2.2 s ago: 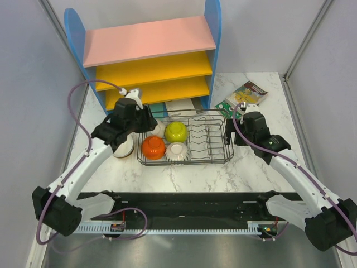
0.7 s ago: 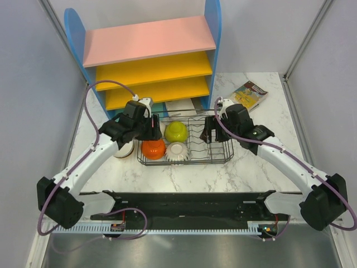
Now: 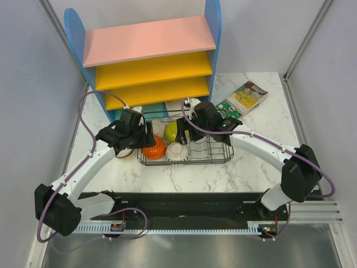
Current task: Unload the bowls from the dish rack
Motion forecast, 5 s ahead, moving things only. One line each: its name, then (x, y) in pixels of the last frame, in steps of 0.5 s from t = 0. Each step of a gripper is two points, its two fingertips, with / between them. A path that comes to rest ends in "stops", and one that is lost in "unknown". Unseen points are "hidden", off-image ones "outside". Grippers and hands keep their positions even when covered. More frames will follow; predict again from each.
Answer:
orange bowl: (153, 148) (153, 148) (153, 149) (153, 149) (153, 150) (152, 151) (153, 151) (153, 150) (155, 147) (158, 143) (158, 143)
robot's left gripper: (141, 144)/(155, 143) (140, 147)/(154, 145) (142, 154)/(155, 151) (144, 159)/(157, 157) (142, 157)/(157, 153) (143, 159)/(161, 153) (145, 161)/(163, 154) (147, 160)/(164, 152) (148, 160)/(164, 152) (155, 153)/(171, 145) (154, 154)/(170, 147)
robot's right gripper: (177, 140)/(190, 134) (190, 143)/(204, 139) (197, 151)/(210, 150) (200, 155)/(213, 153) (203, 159)/(215, 158) (202, 159)/(214, 159) (203, 158)/(215, 158) (202, 160)/(213, 160) (202, 161)/(212, 161) (202, 163)/(213, 163) (202, 163)/(213, 164)

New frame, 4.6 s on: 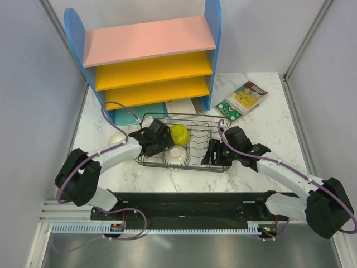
orange bowl: (159, 142) (158, 143) (158, 145) (157, 145) (157, 145) (157, 145) (157, 146) (159, 148) (159, 150) (156, 157) (156, 159)
white striped bowl: (176, 156) (176, 159) (176, 160) (176, 160) (176, 160) (176, 160) (177, 160) (178, 162) stops
robot's left gripper: (155, 153)/(171, 145) (153, 155)/(170, 148) (147, 158)/(164, 153) (147, 149)/(165, 144) (148, 133)/(167, 135) (143, 121)/(161, 124) (150, 134)/(166, 138) (155, 136)/(169, 140) (161, 137)/(166, 139) (158, 144)/(167, 147) (153, 145)/(164, 148)

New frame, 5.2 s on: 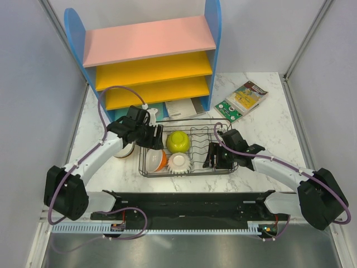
orange bowl: (156, 160) (156, 160) (156, 160) (157, 157) (148, 143) (127, 135) (120, 147) stops
robot's left gripper: (151, 144)/(162, 147) (151, 143)/(162, 146) (156, 152)/(167, 155) (166, 158)/(166, 158) (168, 138)/(168, 138) (135, 137)/(135, 137) (128, 144)/(128, 144) (131, 144)/(132, 144) (123, 141)/(135, 141) (133, 133)/(146, 132) (164, 147)/(178, 149)
robot's right gripper: (204, 166)/(215, 167) (204, 166)/(215, 167) (204, 166)/(215, 167) (203, 166)/(215, 167) (203, 166)/(215, 167) (203, 166)/(215, 166) (205, 165)/(216, 165) (206, 165)/(218, 165) (206, 164)/(218, 165) (207, 158)/(219, 158) (206, 158)/(219, 158)

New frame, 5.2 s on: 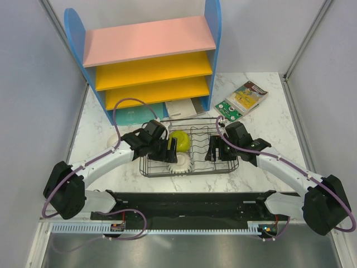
white striped bowl: (180, 163) (181, 162) (181, 161) (181, 161) (182, 161) (183, 159) (185, 157) stops
robot's left gripper: (162, 159)/(177, 161) (165, 163)/(179, 164) (166, 166)/(178, 164) (165, 166)/(177, 164) (166, 168)/(178, 165) (171, 168)/(182, 164) (176, 164)/(184, 161) (176, 165)/(181, 163) (175, 163)/(182, 161) (177, 162)/(183, 159) (178, 159)/(182, 157)

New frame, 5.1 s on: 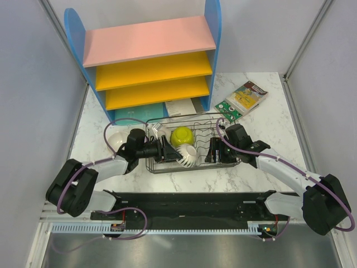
white striped bowl: (186, 155) (187, 154) (188, 154) (187, 154) (184, 156) (181, 156) (180, 156) (180, 156) (179, 157) (172, 148) (124, 133)
robot's left gripper: (178, 158)/(182, 156) (179, 155)/(183, 153) (180, 154)/(184, 152) (183, 151)/(185, 150) (185, 152)/(187, 151) (184, 154)/(188, 151) (171, 131)/(179, 130) (166, 153)/(174, 152) (170, 160)/(170, 160) (164, 148)/(164, 148) (113, 138)/(113, 138)

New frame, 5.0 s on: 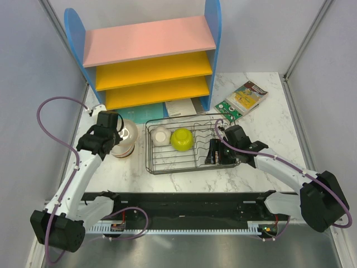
white striped bowl: (124, 133) (122, 138) (120, 141) stops
robot's left gripper: (113, 138)/(113, 138) (108, 145)/(108, 145) (106, 145)/(115, 141) (108, 144)/(110, 143) (106, 145)/(109, 143) (103, 146)/(112, 142) (107, 145)/(107, 145) (106, 144)/(106, 144) (108, 142)/(108, 142) (107, 145)/(109, 144) (102, 146)/(110, 142)

